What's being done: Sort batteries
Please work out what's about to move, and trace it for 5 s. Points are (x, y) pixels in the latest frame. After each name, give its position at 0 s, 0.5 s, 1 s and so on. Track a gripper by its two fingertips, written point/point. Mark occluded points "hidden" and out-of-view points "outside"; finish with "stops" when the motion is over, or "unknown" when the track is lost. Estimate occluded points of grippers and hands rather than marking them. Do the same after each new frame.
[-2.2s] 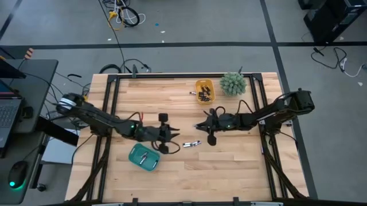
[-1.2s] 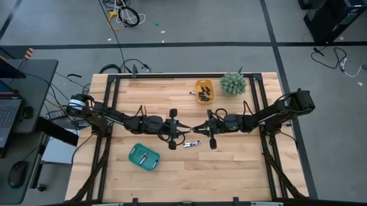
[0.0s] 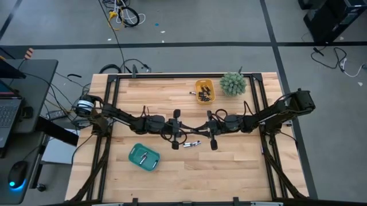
silver battery: (192, 130) (190, 129) (159, 144) hidden hidden hidden (151, 159) stops
robot's left gripper: (194, 129)/(194, 130) (188, 128)/(188, 128) (158, 141)/(158, 142) (144, 156)/(144, 156) (145, 150)/(146, 153) (146, 152)/(145, 160) (163, 127)/(164, 135) (168, 128)/(167, 137) (170, 128)/(170, 137) (175, 132)/(175, 140) (177, 131)/(177, 140)
robot's right gripper: (194, 132)/(194, 130) (195, 131)/(194, 128) (196, 127)/(196, 123) (195, 122)/(196, 118) (196, 123)/(196, 119) (193, 126)/(194, 122) (203, 140)/(202, 136) (200, 145)/(200, 142) (200, 146)/(200, 142) (202, 145)/(202, 142) (219, 143)/(219, 140)

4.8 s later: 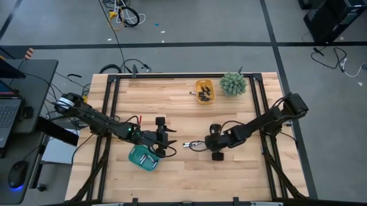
silver battery: (188, 146) (188, 146) (188, 146) (188, 146) (188, 146) (188, 146) (187, 146) (188, 146) (185, 139) (182, 135) (183, 130)
robot's left gripper: (176, 131)/(177, 140) (176, 131)/(177, 140) (178, 131)/(178, 139) (177, 127)/(178, 135) (176, 122)/(178, 130) (179, 131)/(179, 140) (180, 135)/(179, 143) (181, 130)/(181, 138) (177, 125)/(178, 133) (180, 131)/(180, 140) (178, 128)/(179, 136)
robot's right gripper: (208, 145)/(208, 142) (230, 138)/(231, 134) (204, 146)/(204, 143) (191, 149)/(190, 145) (188, 147)/(188, 144) (186, 151)/(186, 147) (186, 151)/(186, 150) (189, 150)/(189, 149) (186, 139)/(186, 138) (181, 137)/(181, 135) (182, 132)/(182, 131)

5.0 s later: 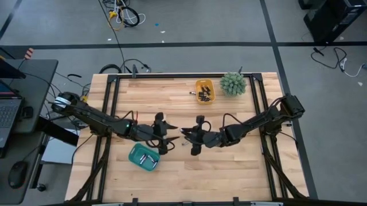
silver battery: (183, 130) (183, 125) (183, 125) (183, 124) (184, 123) (184, 122) (183, 121) (179, 121) (176, 122) hidden hidden
robot's left gripper: (178, 128)/(179, 136) (181, 123)/(183, 131) (181, 119)/(183, 126) (181, 119)/(183, 126) (183, 121)/(183, 124) (183, 122)/(183, 122) (182, 118)/(183, 119) (180, 114)/(180, 115) (174, 117)/(174, 118) (158, 136)/(158, 137) (137, 150)/(137, 150)
robot's right gripper: (182, 132)/(182, 131) (183, 126)/(184, 125) (183, 126)/(183, 124) (182, 125)/(183, 124) (183, 125)/(183, 124) (183, 125)/(183, 123) (184, 125)/(186, 121) (189, 121)/(192, 117) (195, 115)/(198, 111) stops

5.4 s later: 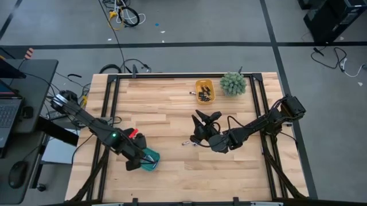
silver battery: (186, 143) (186, 143) (186, 143) (186, 143) (186, 143) (186, 143) (186, 143) (184, 143) (177, 141) (172, 139) (171, 139)
robot's left gripper: (138, 151)/(138, 152) (139, 148)/(139, 153) (146, 140)/(147, 145) (158, 127)/(159, 132) (158, 127)/(159, 132) (159, 127)/(160, 132) (159, 127)/(160, 132) (163, 128)/(164, 133) (165, 136)/(165, 141) (171, 137)/(171, 143) (171, 138)/(171, 142)
robot's right gripper: (193, 115)/(196, 111) (189, 104)/(193, 100) (185, 113)/(186, 109) (197, 144)/(196, 140) (198, 146)/(197, 141) (190, 144)/(189, 139) (186, 146)/(186, 141) (186, 143)/(186, 143) (177, 141)/(177, 140) (172, 140)/(172, 139) (172, 140)/(172, 139)

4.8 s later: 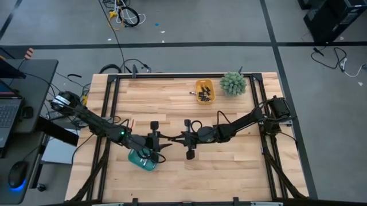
silver battery: (171, 139) (171, 139) (163, 143) (150, 148) hidden hidden hidden hidden hidden (144, 153) (145, 154)
robot's left gripper: (172, 138)/(172, 143) (171, 139)/(171, 141) (168, 140)/(168, 140) (141, 156)/(141, 156) (135, 152)/(135, 153) (138, 151)/(138, 152) (140, 149)/(140, 152) (140, 149)/(140, 152) (141, 149)/(142, 155) (147, 131)/(148, 137) (137, 114)/(140, 119)
robot's right gripper: (172, 140)/(172, 139) (172, 140)/(172, 139) (174, 142)/(174, 138) (176, 142)/(176, 138) (186, 109)/(188, 105) (192, 104)/(194, 101) (193, 107)/(195, 105) (194, 108)/(196, 105) (193, 103)/(194, 102) (184, 89)/(184, 89) (184, 86)/(184, 85)

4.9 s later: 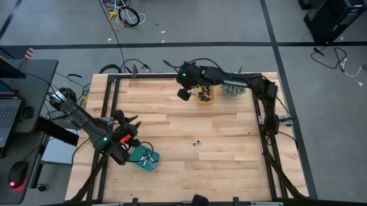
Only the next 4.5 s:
robot's right gripper: (182, 84)/(182, 84) (187, 93)/(187, 93) (188, 92)/(188, 92) (191, 94)/(191, 94) (192, 92)/(192, 92) (196, 91)/(196, 91) (193, 94)/(195, 90) (192, 98)/(194, 94) (191, 100)/(193, 97) (191, 100)/(191, 100)

